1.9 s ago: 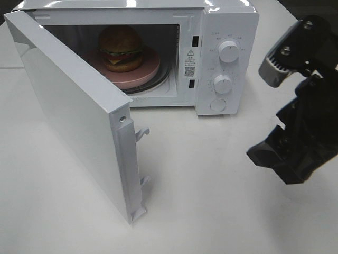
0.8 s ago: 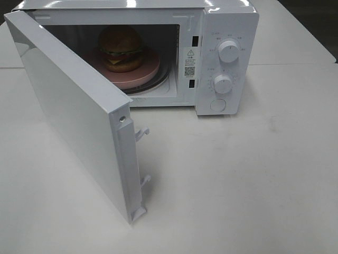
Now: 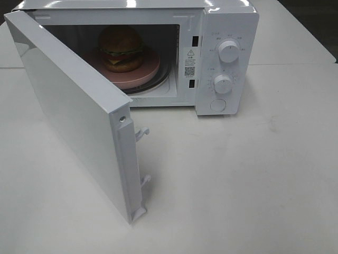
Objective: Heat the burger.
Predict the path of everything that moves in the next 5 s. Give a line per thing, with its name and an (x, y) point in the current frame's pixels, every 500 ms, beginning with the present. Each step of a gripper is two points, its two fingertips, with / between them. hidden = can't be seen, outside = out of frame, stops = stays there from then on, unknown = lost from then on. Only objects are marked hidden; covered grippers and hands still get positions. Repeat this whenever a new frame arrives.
white microwave door: (77, 108) (77, 108) (77, 108) (77, 108) (77, 108) (77, 108) (77, 108) (77, 108) (77, 108) (86, 104) (108, 78)
left gripper: outside outside outside outside outside outside outside outside outside (44, 81)/(46, 87) (83, 69)/(85, 74)

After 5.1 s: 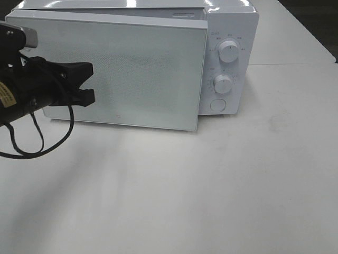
white microwave door: (112, 72) (112, 69) (112, 67) stops
left gripper: (90, 66)/(92, 71) (121, 51)/(123, 56) (148, 50)/(149, 56) (162, 58)/(164, 63) (129, 99)/(131, 100) (95, 139)/(99, 138) outside outside outside outside outside

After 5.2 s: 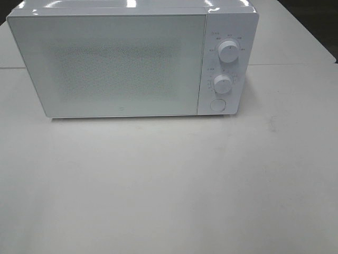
right gripper: outside outside outside outside outside outside outside (326, 54)/(336, 46) (303, 72)/(333, 67) (272, 99)/(316, 94) (245, 101)/(288, 98)

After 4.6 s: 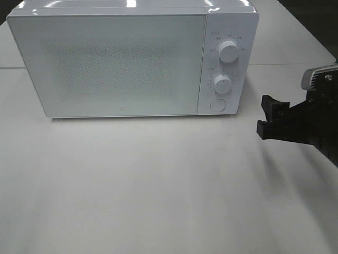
right gripper: (264, 99)/(308, 95) (240, 101)/(283, 99) (230, 93)/(272, 92) (217, 92)/(256, 91) (209, 86)/(245, 86) (206, 82)/(241, 82) (204, 82)/(239, 82) (201, 83)/(236, 83) (207, 83)/(234, 83) (212, 83)/(231, 83) (214, 79)/(230, 89)

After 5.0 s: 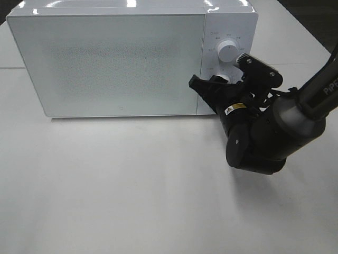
right gripper: (214, 79)/(230, 89) (220, 76)/(223, 92) (224, 75)/(220, 93) (223, 75)/(220, 93) (223, 71)/(221, 96) (223, 69)/(218, 99) (223, 91)/(210, 101) (224, 141)/(231, 123) (246, 157)/(244, 149) (298, 149)/(294, 140) outside

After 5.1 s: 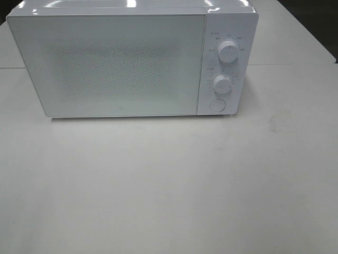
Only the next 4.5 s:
right gripper: outside outside outside outside outside outside (294, 49)/(299, 41) (266, 73)/(287, 68) (237, 97)/(274, 96) (219, 115)/(258, 114)

